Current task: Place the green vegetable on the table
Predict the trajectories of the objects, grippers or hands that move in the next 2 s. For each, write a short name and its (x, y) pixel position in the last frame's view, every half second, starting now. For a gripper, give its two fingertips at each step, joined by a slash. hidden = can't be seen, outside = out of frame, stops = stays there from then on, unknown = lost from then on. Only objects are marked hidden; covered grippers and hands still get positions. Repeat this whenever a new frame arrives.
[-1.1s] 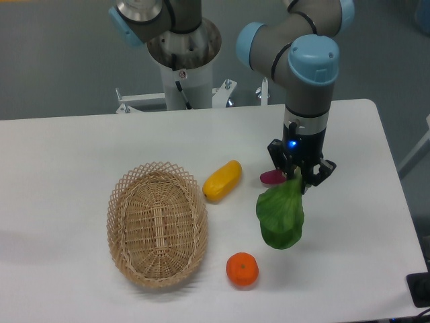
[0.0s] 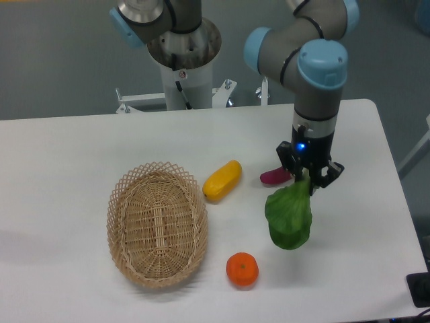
green leafy vegetable: (290, 211) (298, 223) (301, 230) (300, 232) (299, 234)
robot gripper: (298, 181)/(312, 188) (308, 196)/(321, 203) (313, 201)/(331, 210) (315, 198)/(342, 211) (317, 195)/(353, 212)

